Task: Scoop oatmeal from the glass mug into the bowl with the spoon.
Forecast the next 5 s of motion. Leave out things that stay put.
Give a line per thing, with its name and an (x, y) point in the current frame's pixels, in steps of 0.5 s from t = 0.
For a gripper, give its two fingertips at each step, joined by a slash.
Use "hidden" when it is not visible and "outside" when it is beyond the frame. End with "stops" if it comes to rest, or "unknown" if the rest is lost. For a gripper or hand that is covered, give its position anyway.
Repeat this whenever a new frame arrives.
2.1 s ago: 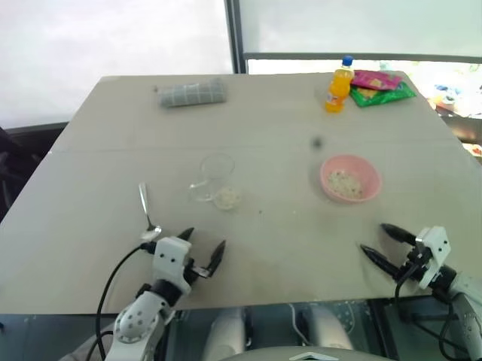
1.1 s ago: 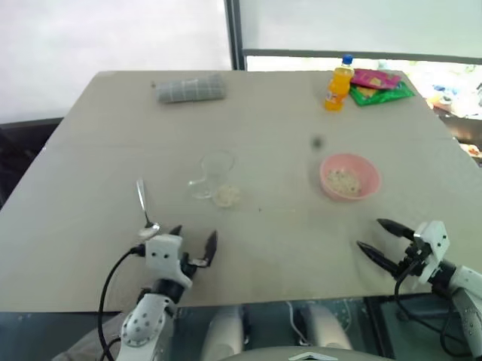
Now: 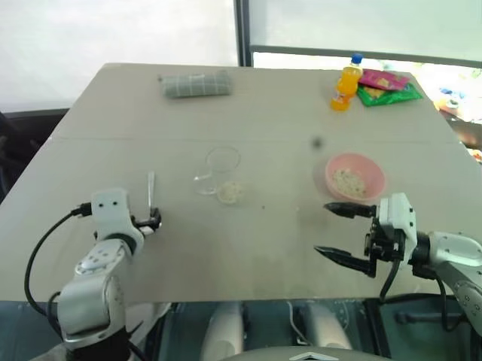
metal spoon: (151, 205) (148, 202) (144, 196) (193, 130) (253, 104) (274, 118) (273, 126) (309, 102) (349, 114) (355, 114) (348, 107)
left gripper: (124, 211)/(157, 208) (132, 205)/(154, 203) (139, 197)/(148, 195) (190, 133)/(195, 135) (245, 107)/(250, 111) (266, 120)/(270, 124) (266, 131)/(269, 138) (211, 95)/(238, 114) (159, 171)/(187, 177) (173, 173)/(194, 180) (190, 162)/(203, 168)
right gripper: (313, 247)/(323, 205) (312, 242)/(324, 202) (311, 237)/(324, 198) (317, 155)/(338, 136) (312, 86)/(334, 83) (294, 79)/(307, 78) (290, 85)/(294, 83) (352, 59)/(356, 59) (390, 87)/(395, 86) (397, 88)/(402, 86) (392, 76)/(396, 74)

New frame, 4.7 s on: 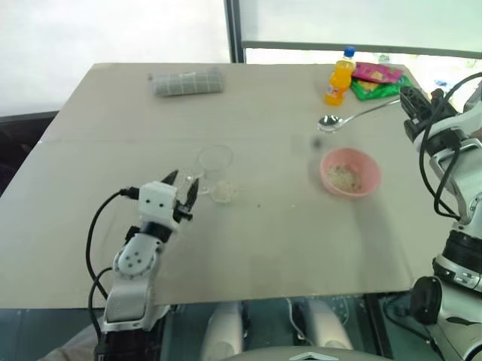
metal spoon: (357, 115) (342, 102) (313, 97) (290, 122) (282, 146) (279, 155) (276, 162) (287, 156) (302, 145) (318, 133) (323, 134)
clear glass mug: (215, 174) (224, 172) (248, 160) (267, 152) (270, 153) (269, 157) (268, 160) (273, 161) (279, 162) (282, 162) (284, 162)
left gripper: (178, 169)/(198, 178) (198, 156)/(207, 161) (229, 139)/(233, 143) (252, 127)/(255, 131) (258, 126)/(261, 130) (261, 130)/(264, 133) (263, 131)/(266, 135) (265, 130)/(268, 135) (266, 131)/(269, 134) (265, 134)/(268, 137) (267, 135)/(270, 138)
right gripper: (400, 88)/(404, 86) (386, 68)/(391, 66) (346, 53)/(351, 52) (301, 85)/(305, 82) (286, 116)/(290, 113) (285, 128)/(289, 125) (290, 135)/(294, 133) (309, 128)/(313, 125) (329, 115)/(333, 112) (350, 101)/(354, 99) (358, 107)/(361, 105)

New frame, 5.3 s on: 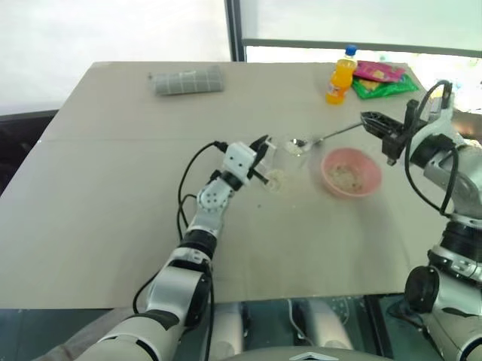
metal spoon: (325, 138) (325, 139) (356, 138) (379, 144) (377, 162) (363, 143) (331, 105) (308, 141) (288, 169) (287, 172) (282, 176)
clear glass mug: (285, 162) (285, 162) (284, 162) (283, 162) (282, 162) (281, 164) (283, 167) (283, 168) (281, 168) (279, 172) (276, 178)
left gripper: (268, 135)/(271, 138) (269, 135)/(272, 138) (268, 135)/(271, 138) (268, 135)/(271, 138) (265, 135)/(269, 139) (265, 139)/(269, 142) (268, 142)/(271, 146) (268, 142)/(271, 146) (265, 140)/(270, 147) (259, 139)/(272, 152) (255, 145)/(270, 157)
right gripper: (360, 114)/(363, 112) (362, 120)/(366, 118) (396, 122)/(399, 119) (418, 127)/(421, 124) (401, 135)/(405, 132) (374, 109)/(379, 106) (354, 63)/(360, 61) (329, 92)/(336, 89) (325, 83)/(341, 80) (331, 83)/(352, 81) (338, 106)/(359, 104)

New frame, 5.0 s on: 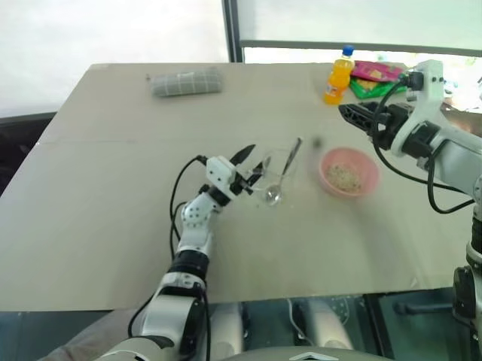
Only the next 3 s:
left gripper: (255, 144)/(270, 156) (255, 149)/(270, 161) (253, 155)/(267, 168) (250, 161)/(264, 175) (244, 170)/(259, 183) (220, 191)/(236, 202) (175, 226)/(202, 231)
right gripper: (338, 106)/(359, 104) (343, 111)/(363, 108) (343, 114)/(364, 112) (344, 119)/(364, 117) (354, 127)/(373, 125) (379, 164)/(399, 160) (380, 244)/(402, 224)

